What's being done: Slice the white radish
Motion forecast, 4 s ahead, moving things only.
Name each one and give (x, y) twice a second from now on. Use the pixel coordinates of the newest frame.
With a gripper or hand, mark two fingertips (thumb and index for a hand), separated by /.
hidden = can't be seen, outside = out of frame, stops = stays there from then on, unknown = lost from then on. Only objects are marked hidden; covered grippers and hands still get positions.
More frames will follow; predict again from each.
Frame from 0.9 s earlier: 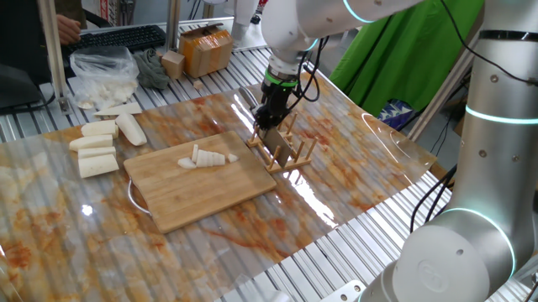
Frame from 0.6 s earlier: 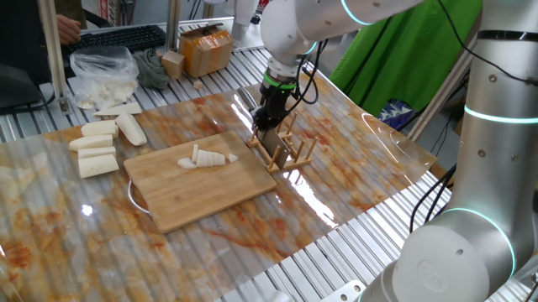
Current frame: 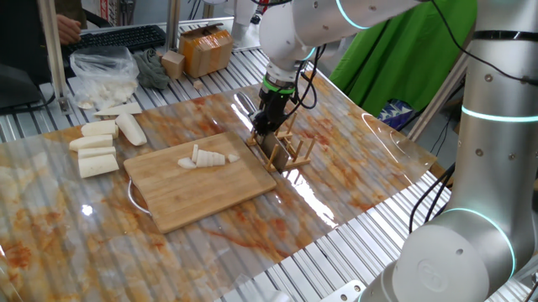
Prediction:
human hand: (79, 24)/(80, 31) (79, 24)/(80, 31) (79, 24)/(80, 31) (79, 24)/(80, 31) (79, 24)/(80, 31) (79, 24)/(80, 31) (86, 22)/(90, 28) (111, 19)/(119, 22) (132, 19)/(139, 18)
gripper: (261, 141)/(261, 141) (261, 142)/(262, 142) (259, 142)/(264, 141) (261, 141)/(272, 139) (265, 138)/(277, 135) (262, 131)/(274, 129) (253, 138)/(260, 136) (240, 143)/(240, 143) (238, 144)/(238, 144)

